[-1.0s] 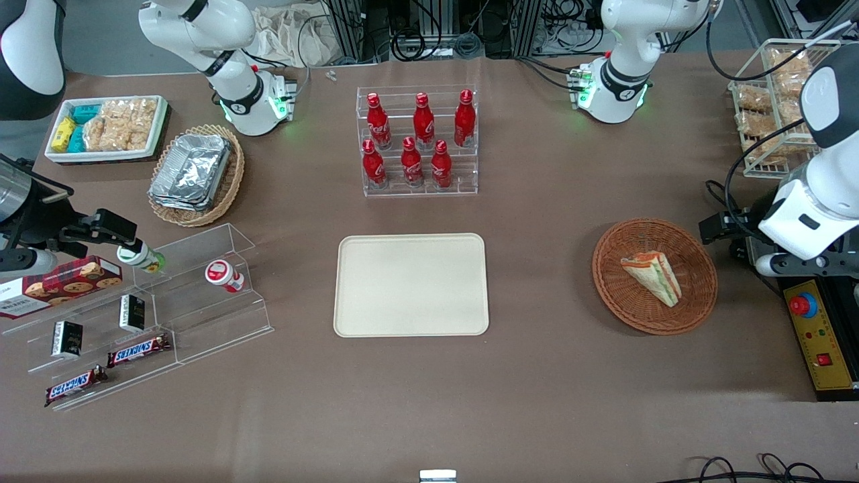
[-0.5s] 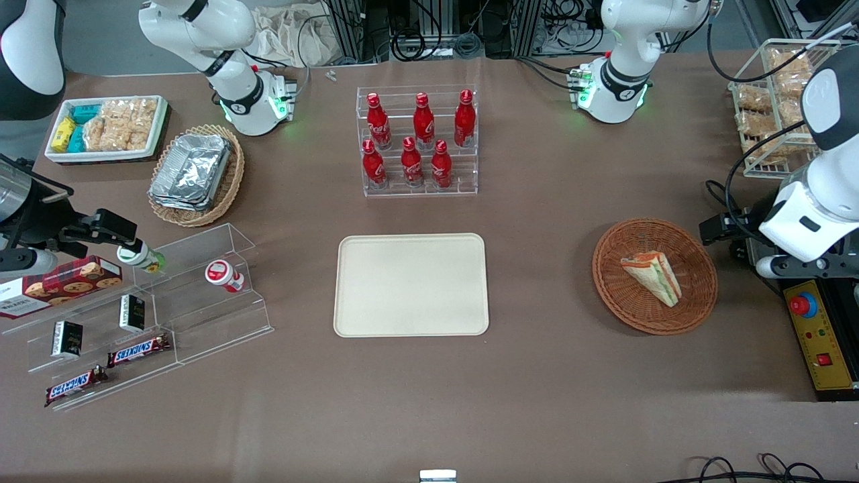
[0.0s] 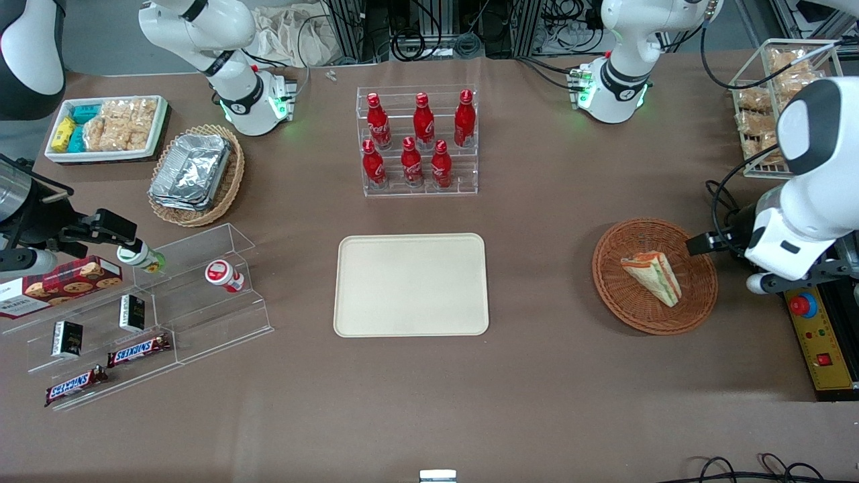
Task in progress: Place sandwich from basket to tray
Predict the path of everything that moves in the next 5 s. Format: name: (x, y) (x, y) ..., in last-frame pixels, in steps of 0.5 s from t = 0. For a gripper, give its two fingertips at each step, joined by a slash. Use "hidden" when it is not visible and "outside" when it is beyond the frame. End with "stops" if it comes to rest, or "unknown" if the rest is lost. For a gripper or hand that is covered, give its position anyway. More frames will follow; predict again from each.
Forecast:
wrapped triangular sandwich: (654, 276) (654, 276) (654, 276) (654, 276) (654, 276) (654, 276) (667, 278) (680, 280) (639, 276) (567, 270) (495, 263)
gripper: (692, 253)/(739, 242) (671, 271)/(711, 257) (656, 284)/(688, 262) (649, 287)/(678, 264) (646, 285)/(672, 262) (651, 282)/(663, 270) (660, 285)/(666, 279) (694, 282)/(699, 278) (647, 279)/(651, 276) (559, 271)/(564, 269) (496, 270)/(501, 269)

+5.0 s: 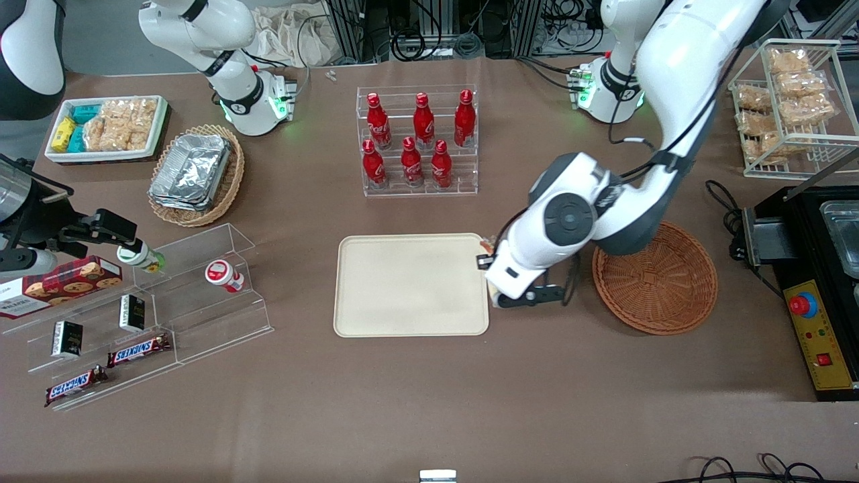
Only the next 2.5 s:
wrapped triangular sandwich: (494, 263) hidden hidden hidden (463, 272) (463, 272)
gripper: (496, 270)/(501, 269) (471, 273)/(475, 273) (458, 269)/(468, 269) (447, 274)/(481, 275) (488, 291)/(529, 286) (612, 281)/(660, 270)

